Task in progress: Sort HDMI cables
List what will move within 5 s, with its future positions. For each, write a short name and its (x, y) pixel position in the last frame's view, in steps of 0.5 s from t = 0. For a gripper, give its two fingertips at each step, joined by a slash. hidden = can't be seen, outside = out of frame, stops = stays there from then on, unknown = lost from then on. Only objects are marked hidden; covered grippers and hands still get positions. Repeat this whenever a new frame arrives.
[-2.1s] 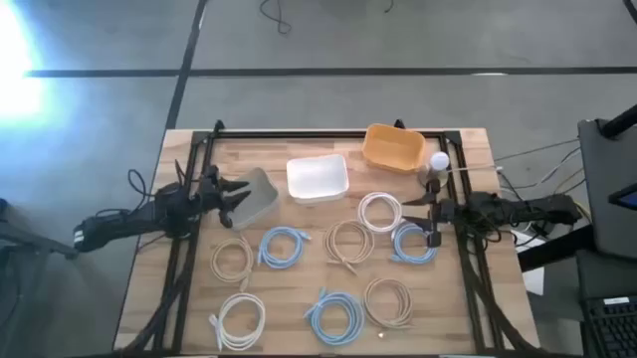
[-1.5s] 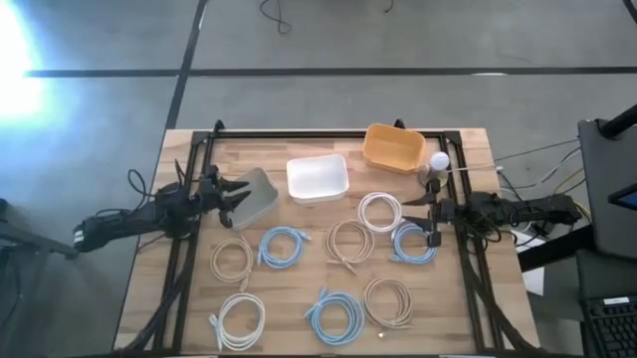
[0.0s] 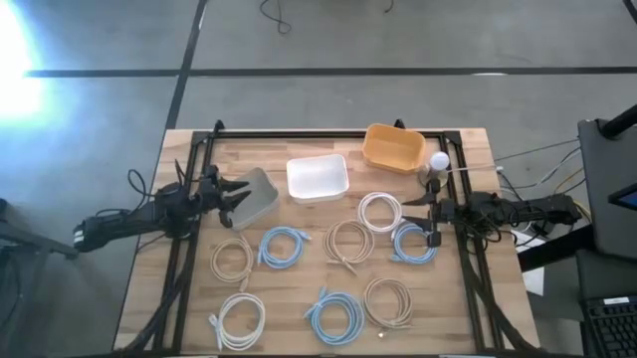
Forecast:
robot's left gripper: (250, 186)/(252, 193) (250, 186)/(252, 193) (250, 186)/(252, 193) (250, 186)/(252, 193) (250, 186)/(252, 193) (249, 184)/(251, 191) (249, 184)/(251, 192) (247, 191)/(248, 204) (259, 216)/(258, 227) (246, 237)/(243, 249) (247, 241)/(243, 253)
robot's right gripper: (402, 216)/(402, 205) (402, 216)/(402, 205) (402, 216)/(402, 205) (402, 216)/(402, 205) (402, 216)/(402, 205) (401, 216)/(402, 205) (403, 213)/(403, 203) (413, 201)/(414, 190) (392, 206)/(392, 192) (364, 208)/(366, 193) (345, 216)/(346, 201)

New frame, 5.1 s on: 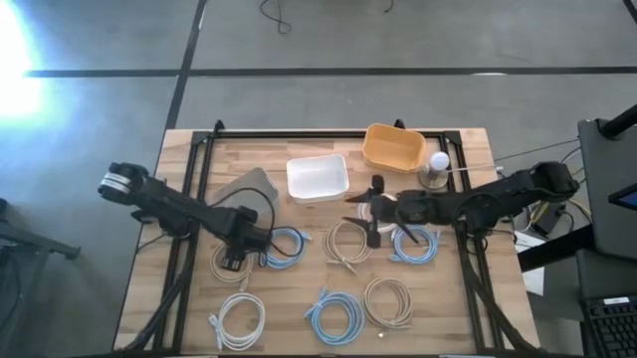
beige coiled cable: (232, 261) (238, 263) (249, 246) (261, 230) (258, 217) (252, 206) (246, 194) (246, 191) (245, 192) stops
robot's left gripper: (248, 241)/(244, 253) (250, 245)/(248, 250) (241, 240)/(241, 243) (255, 207)/(255, 210) (248, 171)/(250, 174) (233, 180)/(235, 182) (222, 181)/(226, 184) (226, 176)/(236, 183) (262, 168)/(270, 178) (302, 194)/(305, 206) (303, 204)/(305, 216)
robot's right gripper: (342, 217)/(344, 202) (334, 221)/(335, 206) (334, 220)/(336, 205) (334, 220)/(336, 205) (334, 220)/(336, 205) (334, 220)/(336, 205) (334, 220)/(336, 205) (334, 219)/(335, 205) (342, 225)/(345, 212) (352, 254)/(352, 241) (352, 263)/(352, 251)

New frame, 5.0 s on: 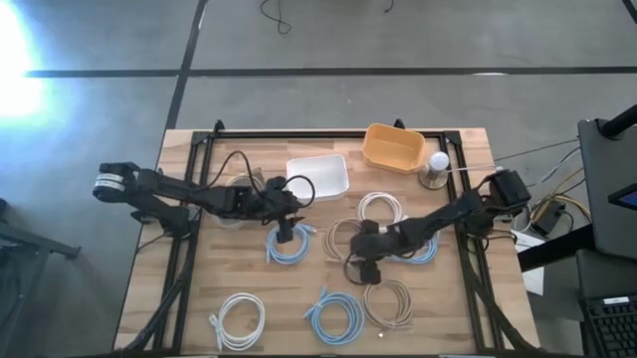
beige coiled cable: (348, 242) (343, 236) (337, 227) (331, 218) (326, 215) (323, 215) (313, 206) (266, 194) (248, 195) stops
robot's left gripper: (303, 204)/(305, 216) (306, 210)/(308, 221) (307, 222)/(309, 232) (310, 221)/(312, 231) (317, 219)/(318, 229) (317, 223)/(317, 226) (308, 217)/(308, 218) (264, 196)/(264, 197) (239, 201)/(240, 202) (238, 204)/(238, 205) (238, 218)/(239, 220)
robot's right gripper: (352, 263)/(352, 251) (349, 257)/(349, 255) (337, 247)/(337, 246) (332, 239)/(332, 238) (326, 235)/(325, 234) stops

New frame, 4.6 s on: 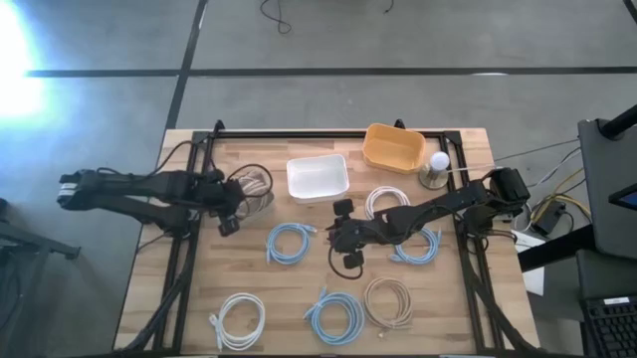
beige coiled cable: (388, 303) (388, 303) (388, 303) (388, 303) (388, 303) (388, 303) (388, 303) (388, 303) (384, 299) (361, 263) (336, 234)
robot's left gripper: (238, 204)/(238, 206) (238, 218)/(239, 221) (226, 211)/(228, 221) (222, 191)/(225, 203) (221, 191)/(226, 202) (247, 191)/(251, 203) (283, 191)/(284, 205) (291, 197)/(291, 210) (293, 199)/(293, 212) (296, 206)/(299, 218) (305, 212)/(307, 224)
robot's right gripper: (328, 237)/(326, 230) (329, 236)/(328, 230) (329, 233)/(328, 227) (329, 233)/(328, 226) (329, 235)/(328, 225) (352, 262)/(350, 250) (376, 285)/(376, 274) (383, 284)/(384, 274) (381, 278)/(382, 274) (353, 238)/(353, 238) (337, 212)/(337, 212)

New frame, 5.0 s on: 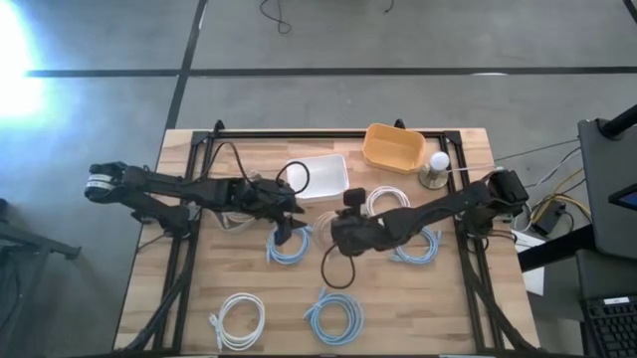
beige coiled cable: (336, 234) (331, 233) (329, 234) (330, 235) (323, 230) (317, 226) (305, 218) (273, 201) (246, 200) stops
robot's left gripper: (305, 212)/(307, 224) (310, 223)/(309, 235) (305, 218)/(306, 229) (311, 224)/(310, 235) (312, 217)/(312, 229) (312, 212)/(313, 221) (304, 214)/(304, 215) (265, 188)/(265, 189) (239, 189)/(240, 190) (233, 202)/(235, 204) (229, 198)/(233, 204)
robot's right gripper: (337, 212)/(337, 212) (325, 210)/(325, 210) (327, 212)/(327, 212) (323, 212)/(323, 212) stops

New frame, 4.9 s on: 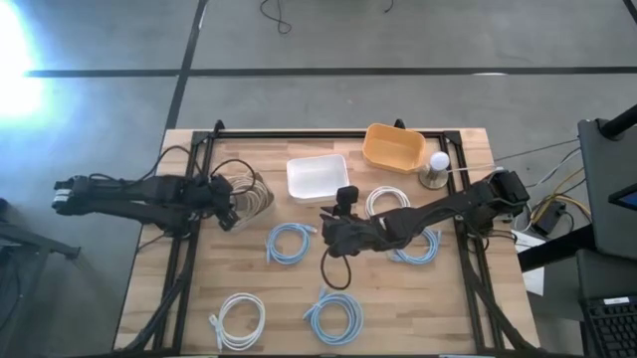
blue coiled cable: (289, 244) (289, 244) (289, 244) (289, 244) (289, 244) (289, 244) (287, 243) (287, 241) (294, 236) (304, 230) (314, 214)
robot's left gripper: (230, 199)/(234, 204) (219, 179)/(226, 187) (244, 181)/(249, 189) (271, 197)/(274, 206) (275, 202)/(278, 211) stops
robot's right gripper: (322, 213)/(322, 208) (319, 220)/(319, 213) (317, 233)/(317, 222) (314, 241)/(314, 230) (318, 239)/(318, 229) (312, 241)/(313, 230) (299, 253)/(298, 243) (294, 256)/(292, 247) (300, 253)/(300, 253) (309, 246)/(309, 246) (313, 238)/(313, 238)

